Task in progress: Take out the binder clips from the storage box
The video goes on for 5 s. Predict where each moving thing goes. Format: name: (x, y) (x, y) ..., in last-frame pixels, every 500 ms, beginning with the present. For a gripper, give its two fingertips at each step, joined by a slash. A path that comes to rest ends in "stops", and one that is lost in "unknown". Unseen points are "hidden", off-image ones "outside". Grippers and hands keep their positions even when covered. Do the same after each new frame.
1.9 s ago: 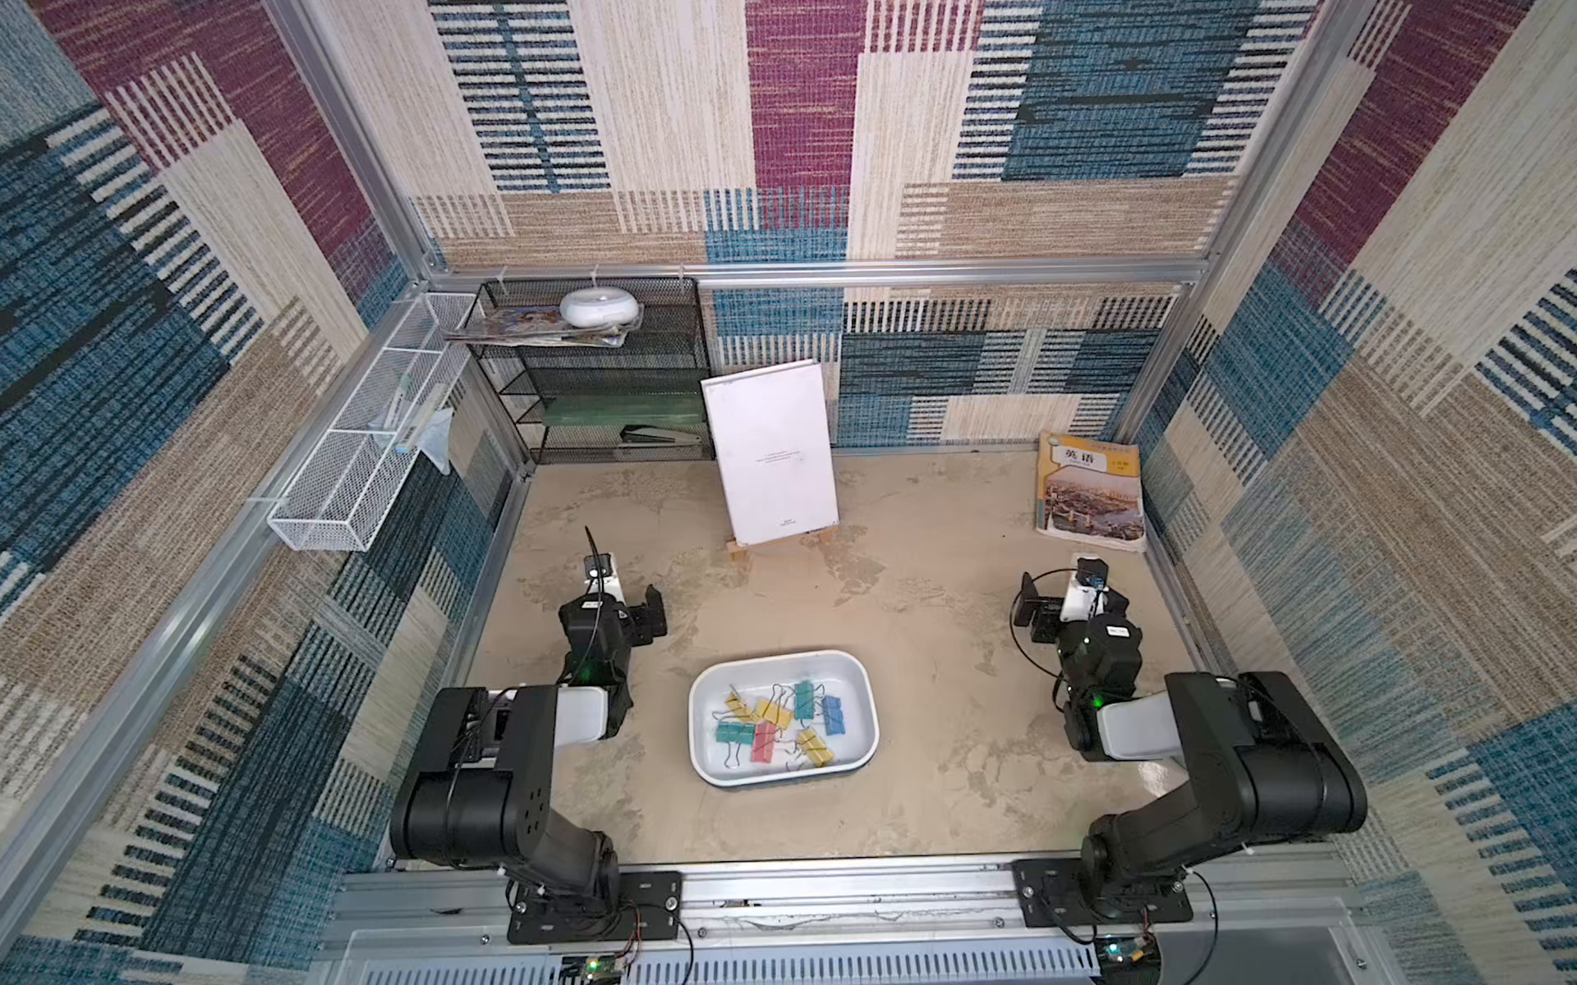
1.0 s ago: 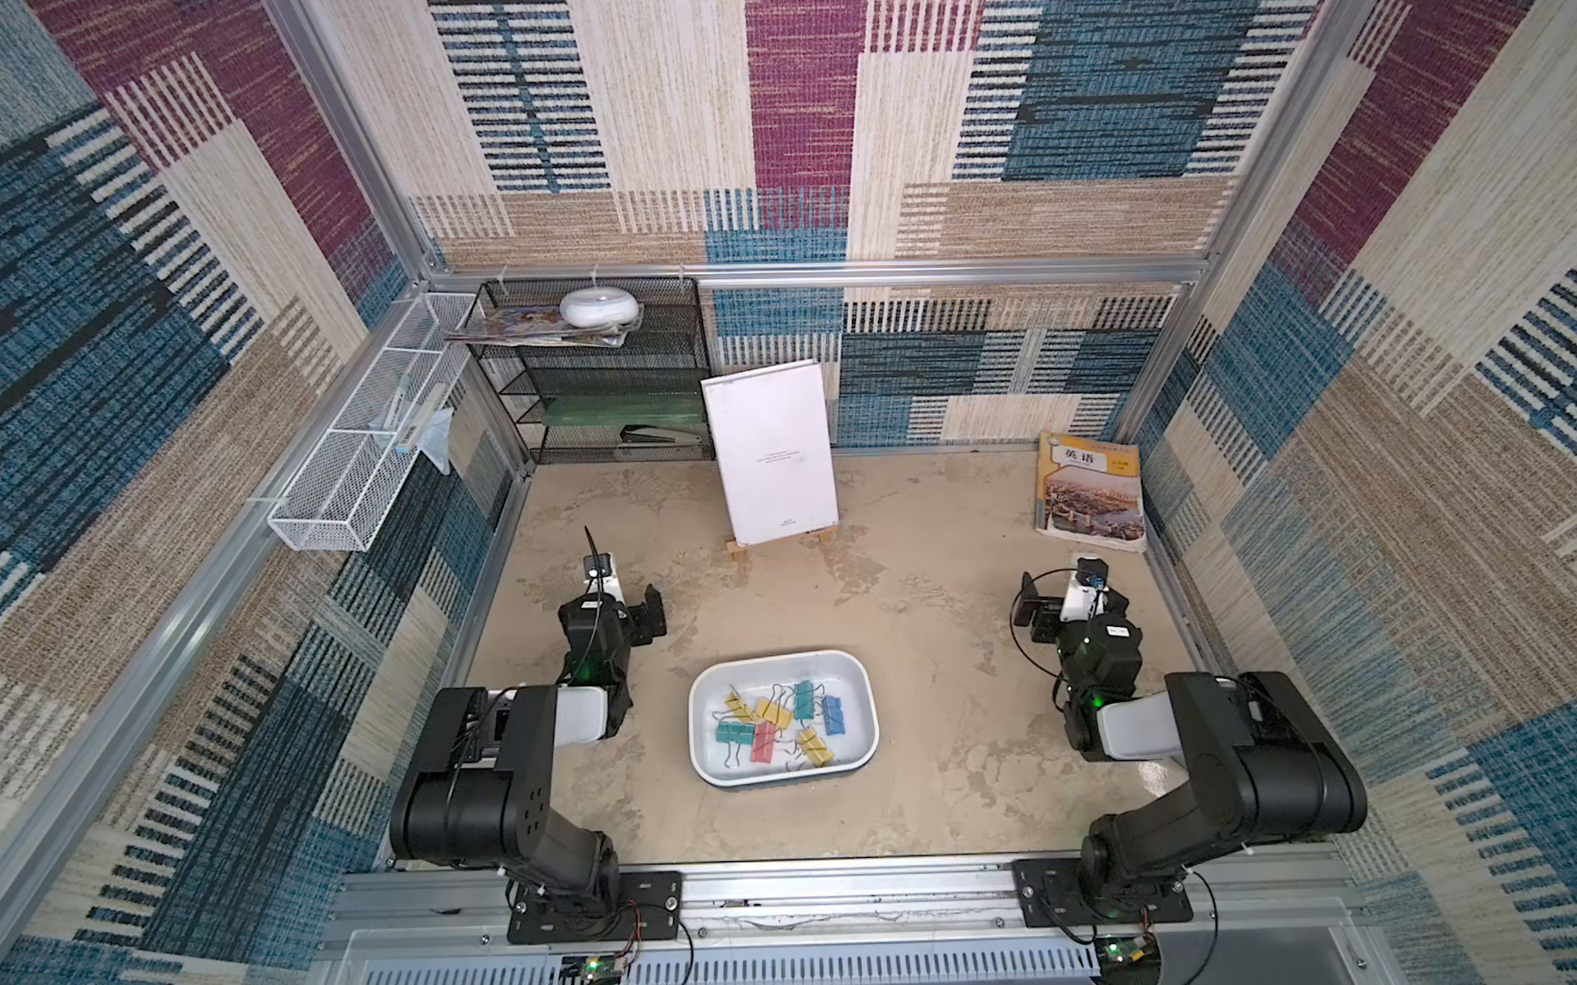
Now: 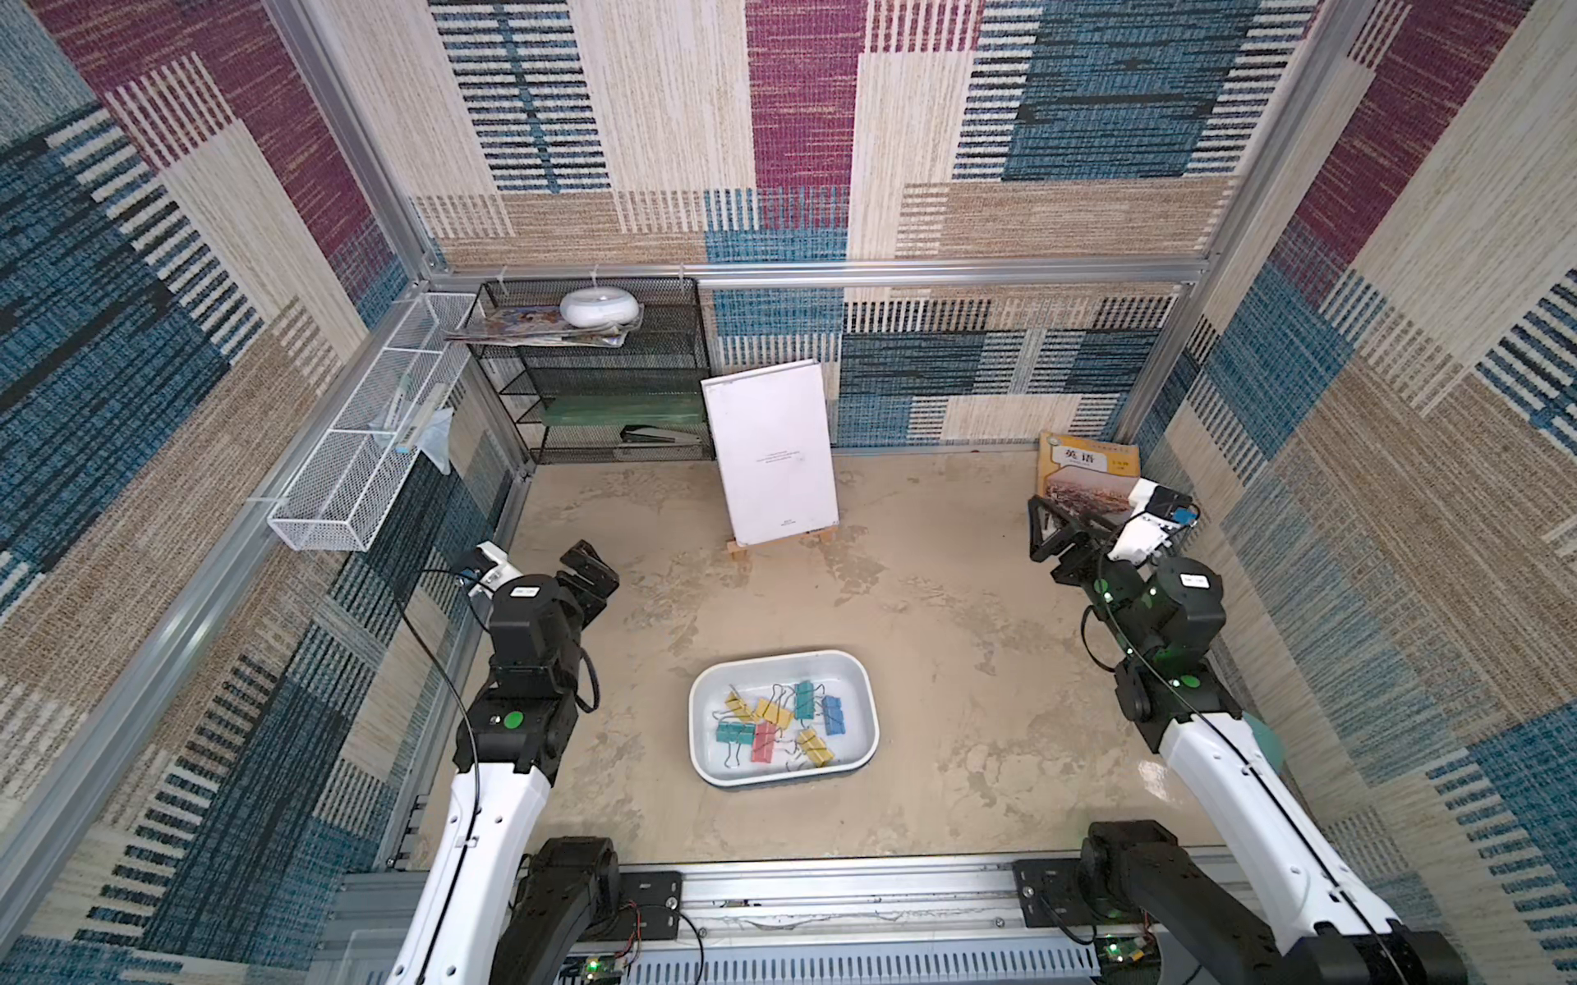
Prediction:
yellow binder clip: (771, 712) (771, 712) (771, 712) (771, 712) (771, 712) (769, 705) (780, 672) (869, 632) (926, 626) (935, 638) hidden
robot's left gripper: (540, 594)/(588, 545) (640, 658)/(700, 629) (669, 667)/(734, 650) (644, 672)/(708, 650) (641, 672)/(705, 650) (638, 671)/(703, 649) (638, 670)/(702, 648) (640, 672)/(705, 650) stops
robot's right gripper: (1035, 497)/(1082, 510) (868, 548)/(918, 543) (792, 637)/(819, 627) (769, 688)/(786, 680) (766, 702)/(780, 694) (769, 691)/(772, 690) (781, 661)/(783, 660) (881, 598)/(883, 597) (952, 622)/(954, 623) (950, 634)/(952, 635) (928, 618)/(951, 630)

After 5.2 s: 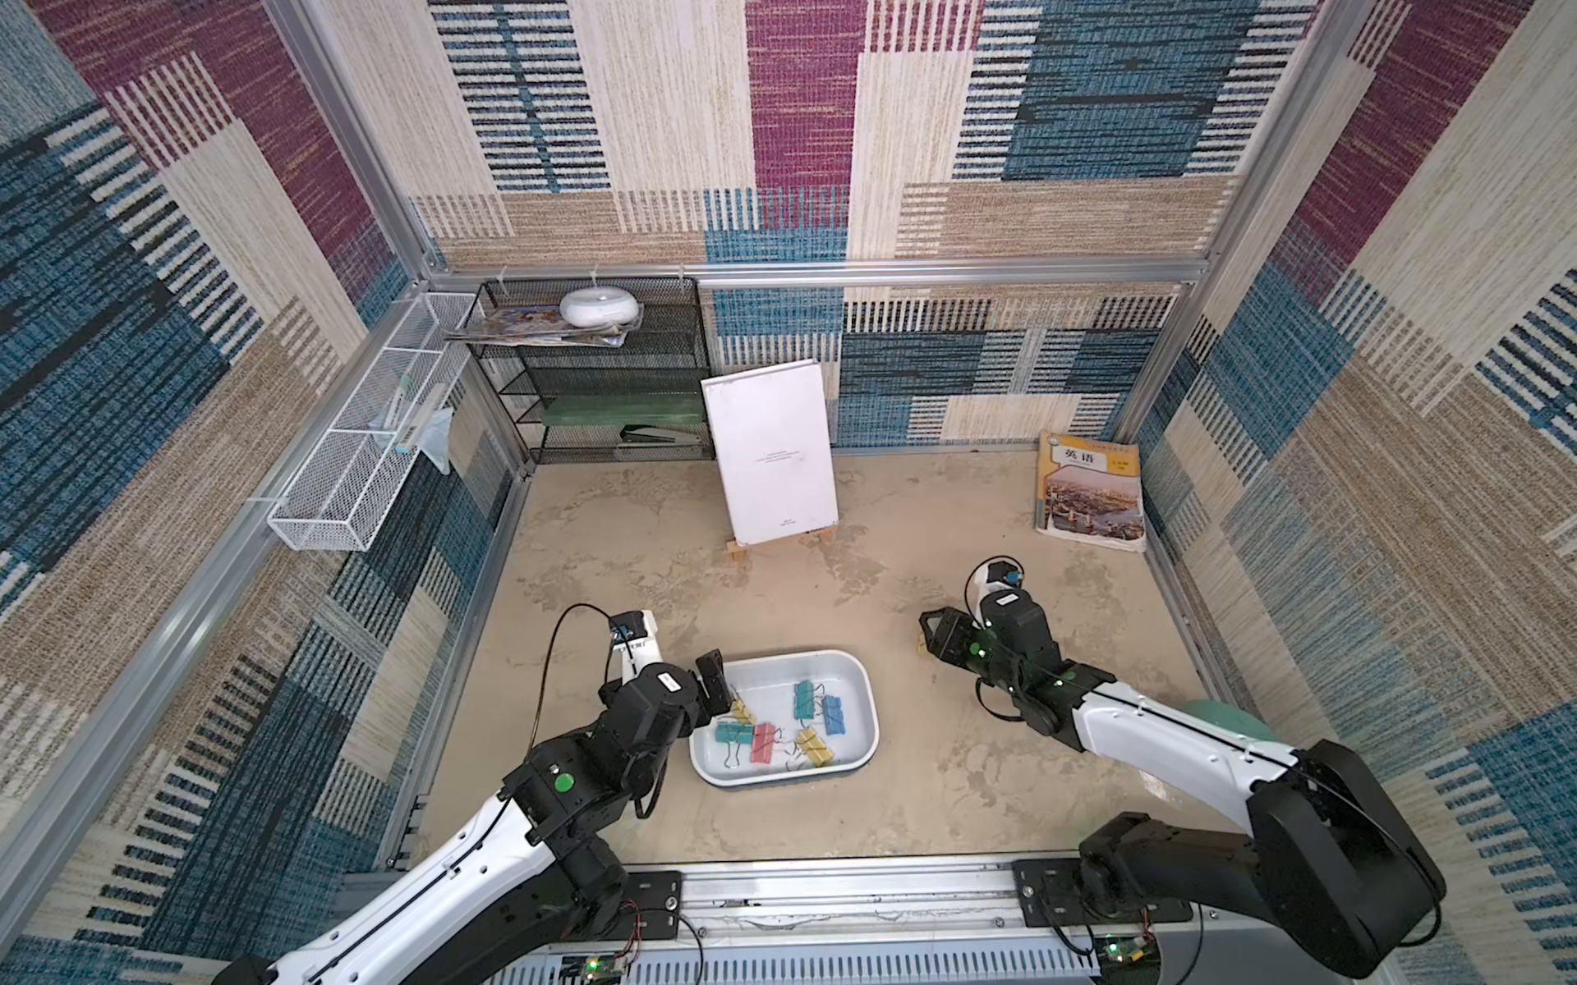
teal binder clip: (803, 699) (803, 699) (803, 699) (803, 700) (803, 693) (835, 659) (914, 631) (992, 639) (997, 650) (985, 650) (978, 653)
robot's left gripper: (652, 672)/(719, 655) (661, 673)/(729, 658) (669, 697)/(734, 685) (669, 706)/(734, 695) (668, 706)/(733, 696) (668, 690)/(735, 680) (698, 670)/(768, 666) (727, 660)/(798, 663) stops
robot's right gripper: (921, 617)/(946, 627) (828, 650)/(851, 645) (802, 682)/(822, 676) (812, 689)/(822, 686) (805, 685)/(807, 684) (829, 647)/(831, 647) (951, 614)/(953, 614) (1016, 630)/(1019, 631) (1010, 642)/(1012, 643) (996, 640)/(998, 642) (985, 620)/(1011, 633)

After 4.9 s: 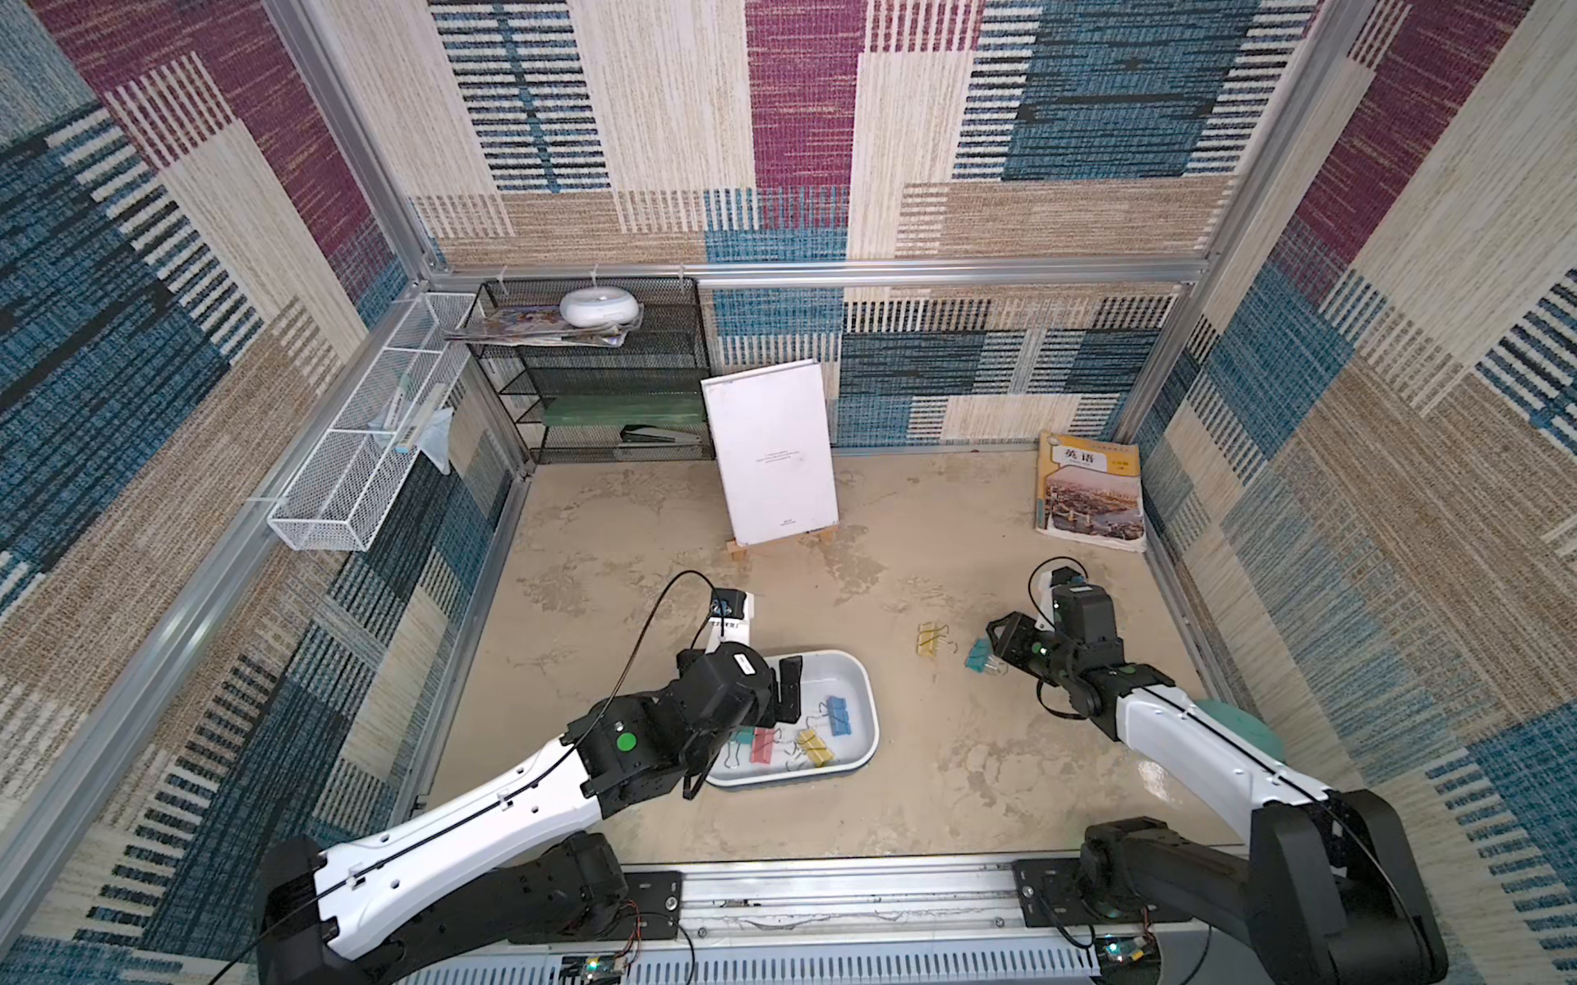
blue binder clip: (835, 717) (835, 717) (835, 717) (835, 717) hidden hidden hidden hidden (941, 642) (978, 650) hidden
robot's left gripper: (729, 654)/(800, 662) (723, 669)/(792, 675) (712, 688)/(774, 689) (679, 695)/(743, 690) (673, 698)/(738, 693) (669, 703)/(734, 698) (674, 703)/(739, 698) (724, 728)/(779, 738) (762, 720)/(815, 736) stops
robot's right gripper: (989, 626)/(1007, 636) (960, 613)/(997, 621) (883, 645)/(924, 637) (822, 687)/(851, 673) (807, 707)/(829, 692) (829, 706)/(833, 703) (830, 687)/(833, 685) (870, 657)/(872, 656) (961, 624)/(964, 624) (985, 646)/(988, 646) (947, 685)/(950, 685)

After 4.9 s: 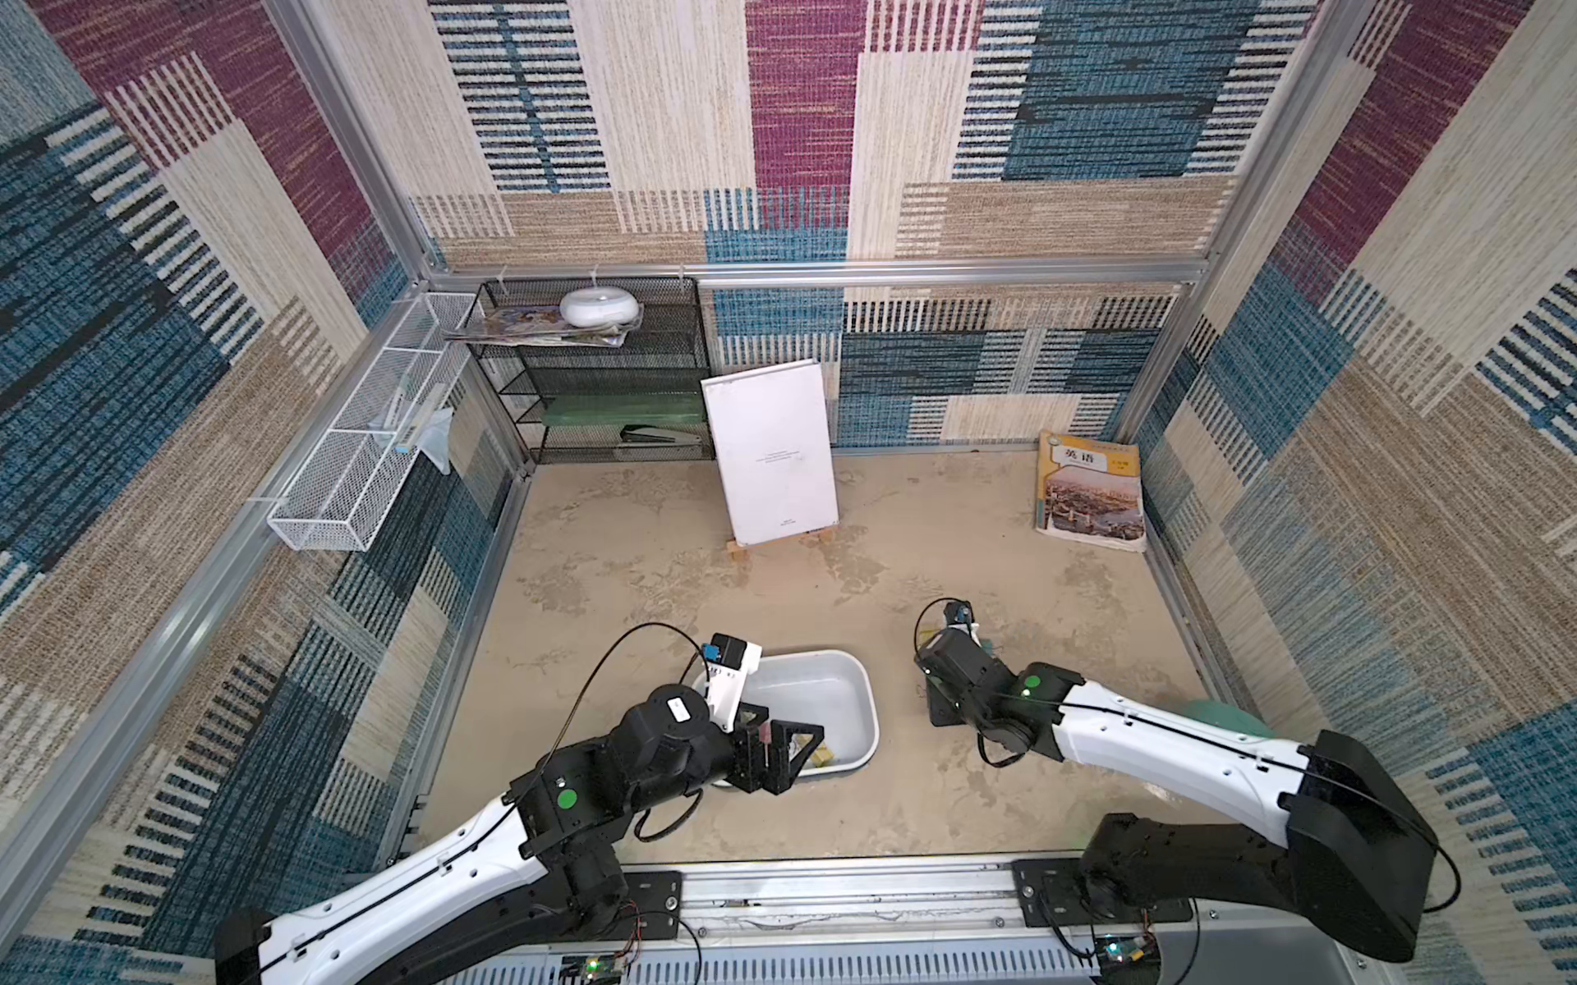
pink binder clip: (764, 741) (764, 741) hidden (764, 741) (764, 741) (764, 741) (770, 725) (831, 683) (902, 662) (951, 687) (988, 708)
robot's left gripper: (769, 714)/(822, 734) (766, 711)/(819, 731) (753, 713)/(808, 731) (721, 722)/(778, 734) (720, 725)/(777, 736) (721, 728)/(777, 740) (721, 728)/(777, 741) (737, 721)/(795, 733) (771, 706)/(829, 723) (785, 703)/(844, 722) (791, 697)/(850, 718)
robot's right gripper: (949, 683)/(951, 683) (934, 691)/(955, 688) (887, 661)/(912, 656) (790, 679)/(806, 673) (768, 724)/(781, 720) (762, 735)/(774, 731) (775, 732)/(777, 731) (807, 677)/(809, 676) (943, 659)/(946, 659) (987, 692)/(989, 693) (990, 709)/(993, 710)

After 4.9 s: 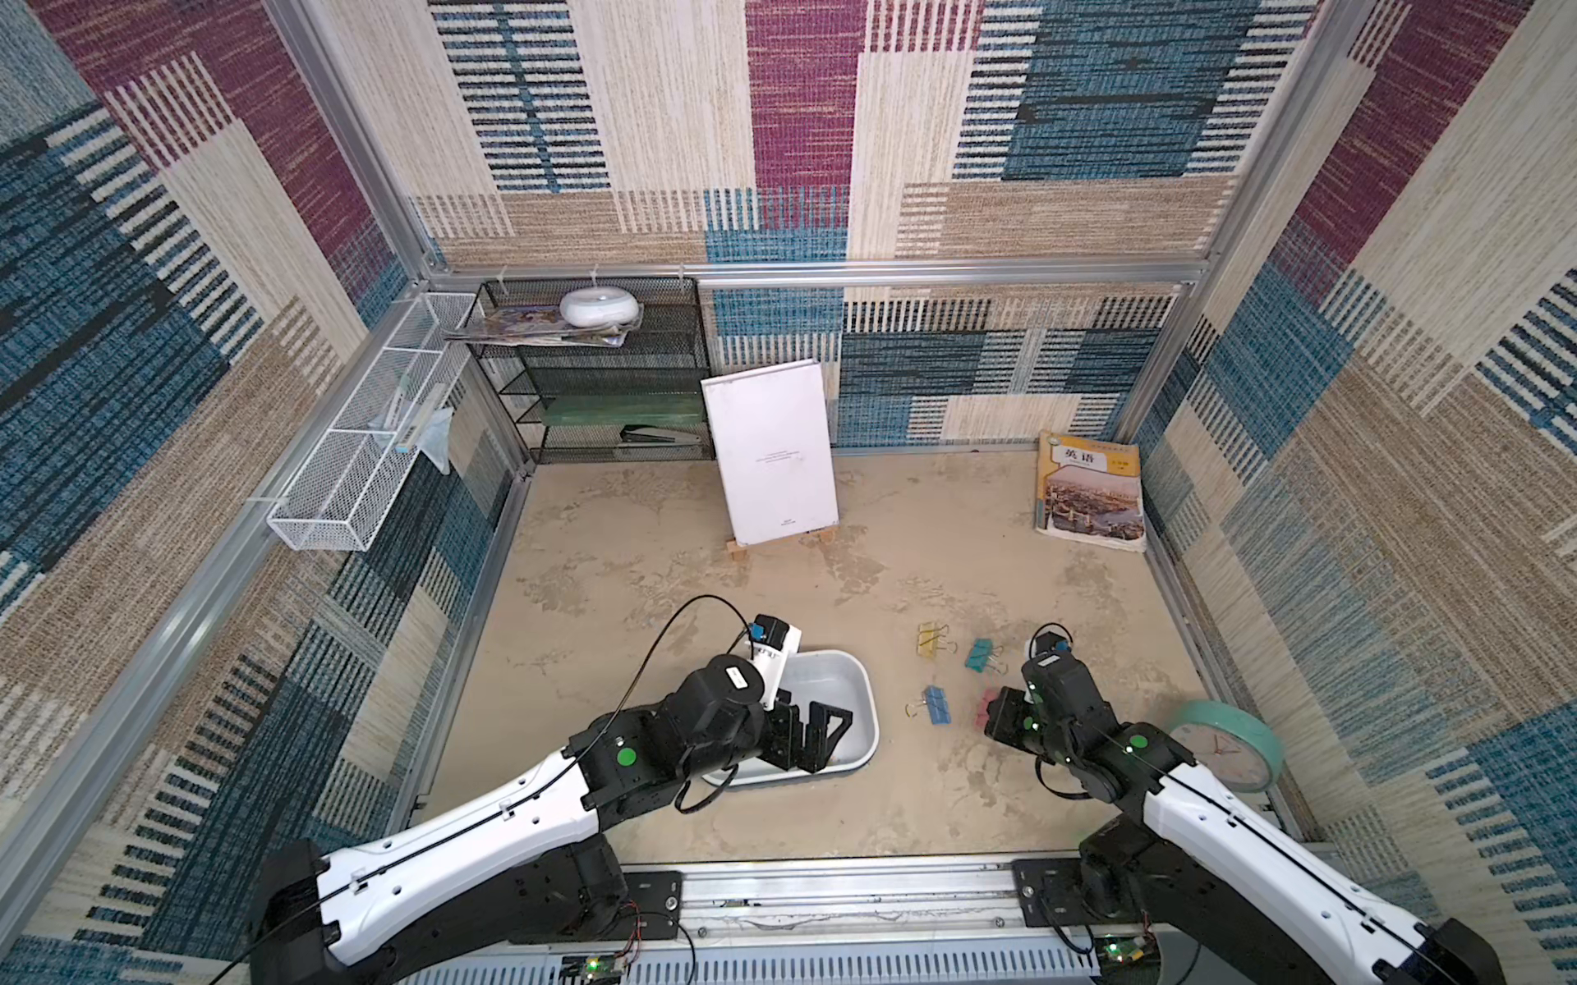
robot's left gripper: (791, 698)/(850, 719) (786, 696)/(846, 717) (764, 689)/(826, 706) (714, 693)/(778, 701) (689, 703)/(752, 708) stops
robot's right gripper: (990, 708)/(992, 708) (977, 697)/(995, 704) (954, 669)/(980, 675) (827, 687)/(853, 679) (734, 717)/(754, 704) (721, 749)/(739, 735) (727, 727)/(729, 725) (723, 733)/(733, 724) (713, 709)/(733, 695) (727, 700)/(749, 688) (734, 697)/(743, 692)

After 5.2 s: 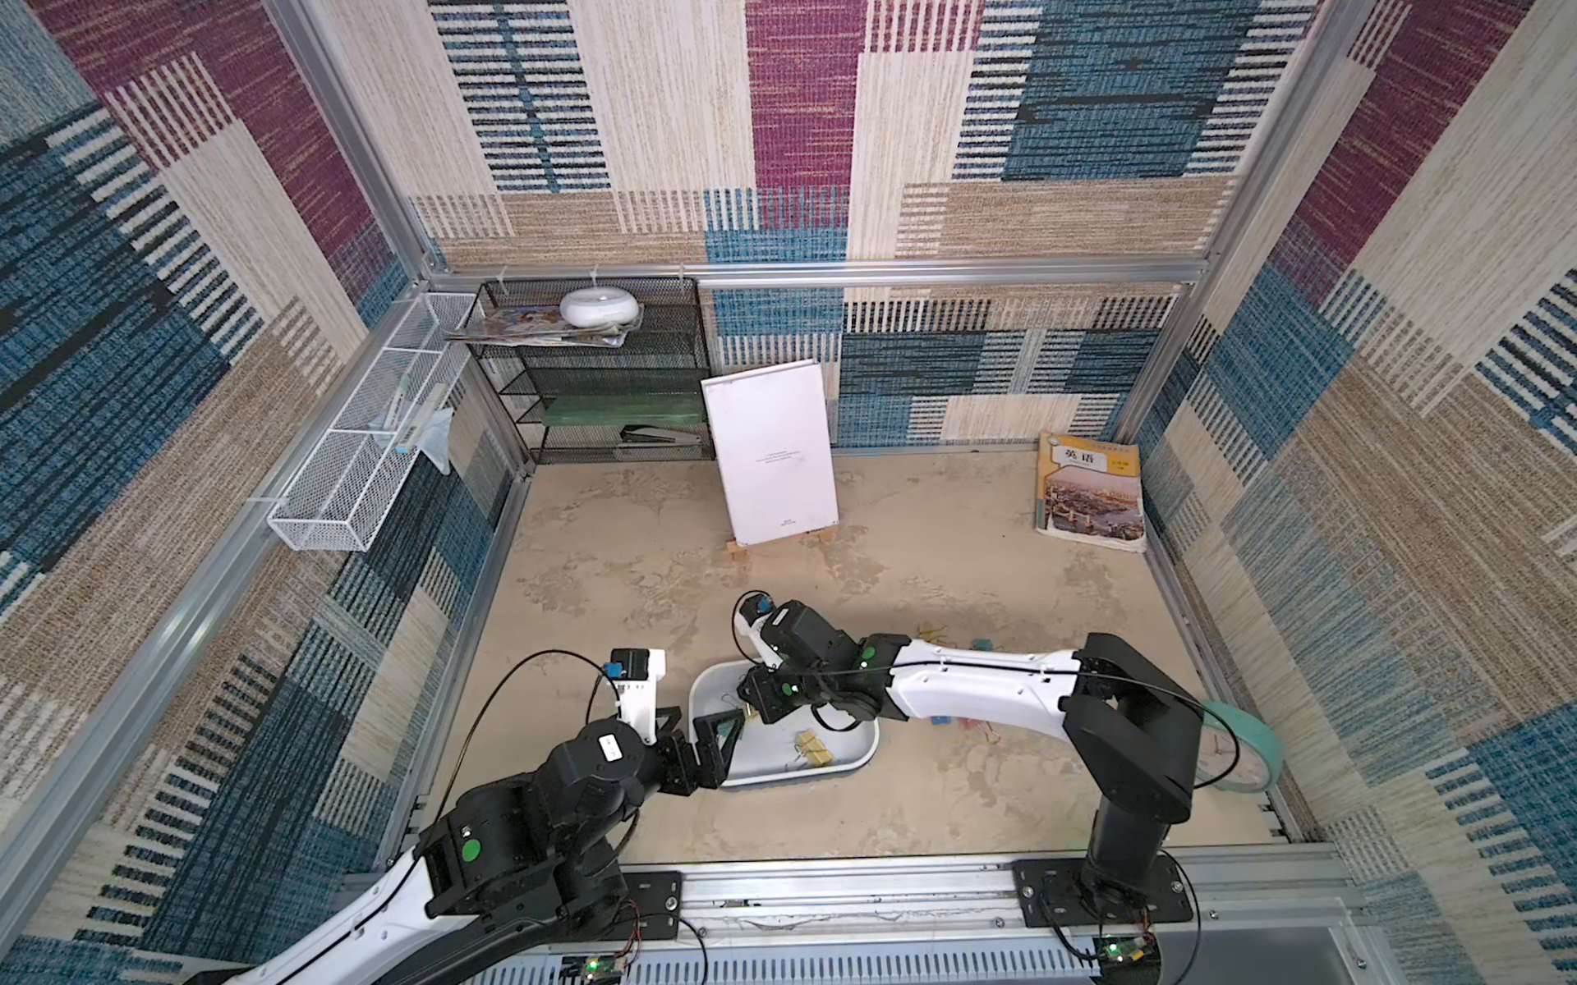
yellow binder clip: (752, 712) (795, 685) (840, 678) (816, 714) (816, 714) (816, 714) (816, 714) (817, 712) (827, 701) (876, 716) (949, 739)
robot's left gripper: (682, 712)/(743, 716) (694, 712)/(756, 717) (719, 706)/(781, 715) (725, 705)/(787, 715) (701, 705)/(752, 708) (760, 702)/(792, 703) (794, 701)/(817, 697) (811, 699)/(816, 698) (807, 680)/(810, 679) (863, 702)/(866, 702) (959, 729)/(962, 730)
robot's right gripper: (738, 694)/(747, 689) (785, 667)/(796, 662) (897, 672)/(912, 669) (889, 685)/(906, 680) (819, 694)/(838, 684) (840, 685)/(880, 666) (868, 674)/(921, 654) (871, 675)/(925, 655) (877, 671)/(934, 650) (942, 641)/(1006, 638) (971, 639)/(1037, 643)

